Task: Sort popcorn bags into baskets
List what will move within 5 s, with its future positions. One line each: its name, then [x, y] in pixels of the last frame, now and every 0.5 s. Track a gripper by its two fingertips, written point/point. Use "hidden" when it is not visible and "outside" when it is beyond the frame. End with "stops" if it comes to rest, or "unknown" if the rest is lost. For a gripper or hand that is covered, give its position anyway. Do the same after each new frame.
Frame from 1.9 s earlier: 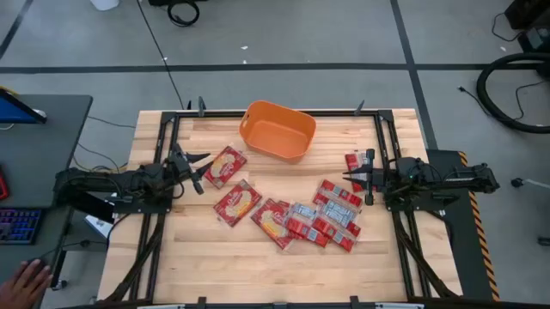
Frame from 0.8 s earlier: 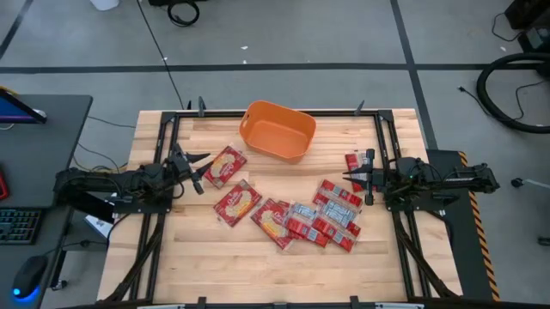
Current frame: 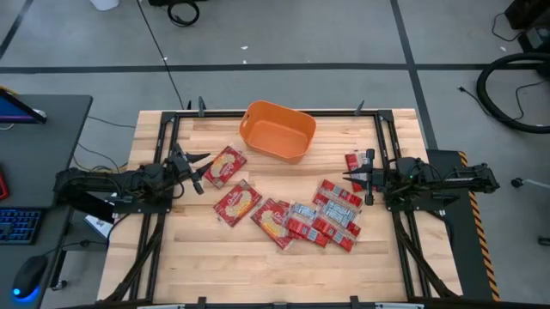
robot's left gripper: [211, 154]/[215, 161] [211, 154]/[215, 161] [210, 152]/[211, 155] [207, 148]/[205, 148] [212, 144]/[210, 145] [255, 178]/[255, 181] [272, 229]/[273, 236] [267, 223]/[262, 236] [268, 218]/[263, 229] [266, 216]/[261, 227] [270, 218]/[268, 224]
robot's right gripper: [342, 177]/[342, 173] [342, 177]/[342, 173] [342, 177]/[342, 173] [342, 172]/[343, 168] [356, 145]/[356, 143] [356, 140]/[355, 141] [358, 145]/[356, 145] [346, 156]/[345, 155] stops

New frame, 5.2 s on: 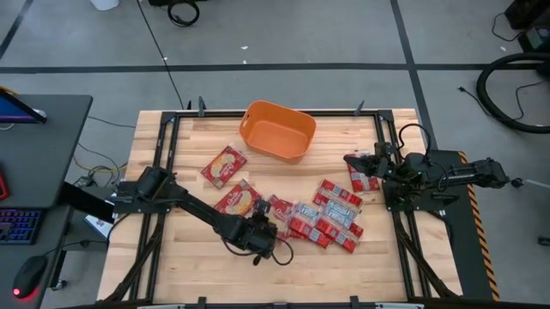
red popcorn bag: [274, 219] [273, 183] [276, 142] [277, 133] [275, 141] stops
robot's left gripper: [268, 217]/[268, 218] [262, 179]/[262, 180] [265, 137]/[265, 137] [268, 130]/[268, 131] [273, 141]/[274, 145] [281, 194]/[282, 198] [262, 214]/[263, 218] [239, 208]/[240, 211] [247, 202]/[252, 212] [248, 204]/[251, 213] [242, 203]/[246, 212]
robot's right gripper: [344, 157]/[343, 157] [345, 155]/[344, 155] [346, 152]/[345, 152] [348, 146]/[347, 146] [349, 146]/[348, 146] [343, 159]/[342, 159] [333, 193]/[333, 191] [330, 194]/[330, 192] stops

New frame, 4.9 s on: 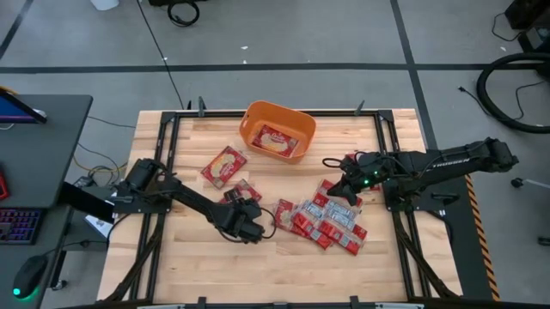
red popcorn bag: [237, 203] [236, 198] [240, 198] [244, 199] [251, 201] [262, 191] [272, 169] [274, 157] [276, 145] [275, 138] [275, 137]
robot's left gripper: [244, 205]/[247, 213] [241, 206]/[243, 210] [245, 208]/[245, 208] [247, 207]/[247, 207] [256, 210]/[256, 210] [266, 203]/[266, 203] [276, 160]/[276, 161] [280, 133]/[280, 133] [279, 135]/[279, 135] [278, 140]/[277, 144] [243, 174]/[244, 178]
robot's right gripper: [326, 194]/[327, 192] [326, 195]/[326, 193] [325, 195]/[326, 193] [322, 195]/[322, 193] [303, 200]/[302, 193] [291, 199]/[290, 188] [303, 157]/[305, 146] [326, 152]/[330, 143] [331, 150]/[336, 143] stops

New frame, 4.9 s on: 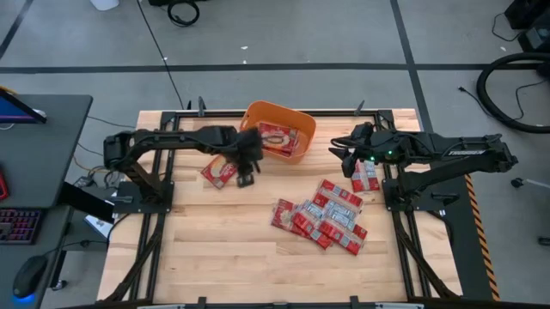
red popcorn bag: [223, 167] [223, 167] [223, 167] [223, 167] [222, 166] [227, 164] [243, 166] [273, 138] stops
robot's left gripper: [252, 168]/[253, 172] [221, 190]/[222, 194] [226, 170]/[230, 175] [233, 165]/[240, 174] [229, 167]/[233, 175] [231, 172]/[231, 172] [250, 176]/[250, 176] [273, 143]/[273, 143] [278, 136]/[278, 136] [280, 138]/[279, 143] [284, 164]/[285, 169]
robot's right gripper: [329, 149]/[334, 140] [327, 147]/[333, 138] [327, 148]/[332, 140] [326, 148]/[331, 140] [326, 149]/[331, 141] [325, 150]/[329, 142] [324, 151]/[328, 142] [324, 151]/[328, 142] [324, 151]/[328, 143] [325, 158]/[329, 150] [335, 200]/[336, 192]

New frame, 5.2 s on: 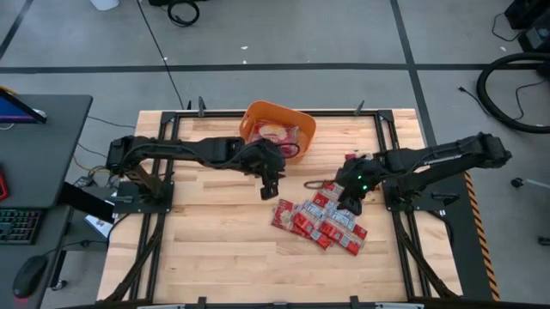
red popcorn bag: [342, 230] [342, 230] [342, 230] [342, 230] [342, 230] [342, 230] [344, 230] [344, 235] [343, 240] [342, 242] [332, 231]
robot's left gripper: [284, 171]/[285, 177] [274, 180]/[275, 186] [264, 177]/[266, 183] [264, 183]/[265, 189] [260, 177]/[261, 182] [255, 174]/[255, 180] [256, 174]/[256, 180] [255, 187]/[254, 193] [268, 217]/[263, 223] [289, 225]/[280, 237] [300, 222]/[291, 237]
robot's right gripper: [337, 211]/[338, 203] [333, 233]/[334, 223] [335, 255]/[337, 246] [336, 264]/[340, 252] [331, 254]/[337, 239] [336, 243]/[342, 232] [338, 242]/[344, 232] [343, 243]/[344, 242] [331, 253]/[331, 253] [329, 256]/[329, 256] [320, 242]/[320, 242]

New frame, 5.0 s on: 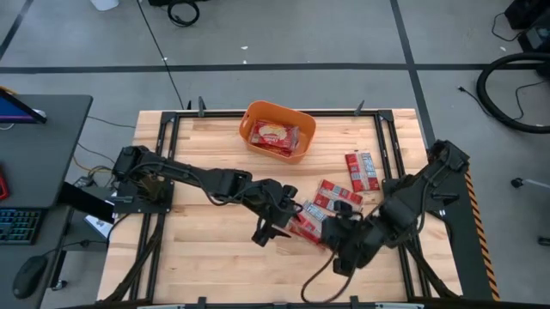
red popcorn bag: [332, 231] [311, 220] [297, 194] [285, 143] [279, 129] [283, 133] stops
robot's left gripper: [300, 222]/[291, 237] [298, 225]/[297, 227] [287, 194]/[286, 196] [278, 135]/[278, 136] [275, 136]/[276, 136] [266, 110]/[273, 115] [287, 150]/[286, 161] [279, 167]/[277, 176] [271, 159]/[271, 167] [255, 155]/[255, 163] [250, 155]/[250, 163]
robot's right gripper: [320, 242]/[320, 242] [305, 230]/[305, 229] [321, 203]/[323, 195] [336, 180]/[339, 170] [333, 182]/[335, 172] [332, 180]/[335, 170] [320, 199]/[323, 190] [318, 224]/[323, 214] [316, 249]/[325, 231] [308, 245]/[316, 230] [312, 238]/[318, 227]

